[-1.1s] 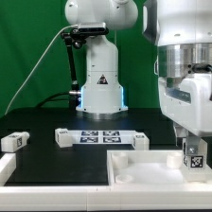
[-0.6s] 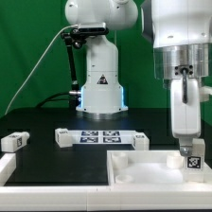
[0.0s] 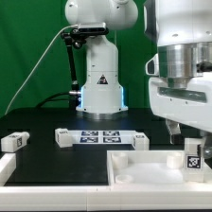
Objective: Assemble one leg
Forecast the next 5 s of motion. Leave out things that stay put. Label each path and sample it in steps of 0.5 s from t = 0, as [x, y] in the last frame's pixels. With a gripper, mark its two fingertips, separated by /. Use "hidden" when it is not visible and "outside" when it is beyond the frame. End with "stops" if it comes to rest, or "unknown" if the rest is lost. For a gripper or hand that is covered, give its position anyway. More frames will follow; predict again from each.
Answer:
gripper: [180, 145]/[199, 155] [180, 147]/outside [178, 148]/outside [186, 149]/[205, 149] [189, 147]/[203, 150] [197, 147]/[200, 151] [199, 146]/[197, 151] [198, 144]/[199, 154] [184, 143]/[206, 152] [171, 144]/[208, 151] [175, 148]/outside

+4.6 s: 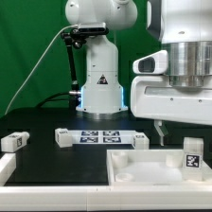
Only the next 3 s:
gripper: [171, 145]/[210, 151] [174, 149]/outside [183, 149]/[205, 150] [182, 149]/[199, 150] [184, 147]/[194, 151] [187, 147]/[186, 151] [186, 146]/[183, 151]

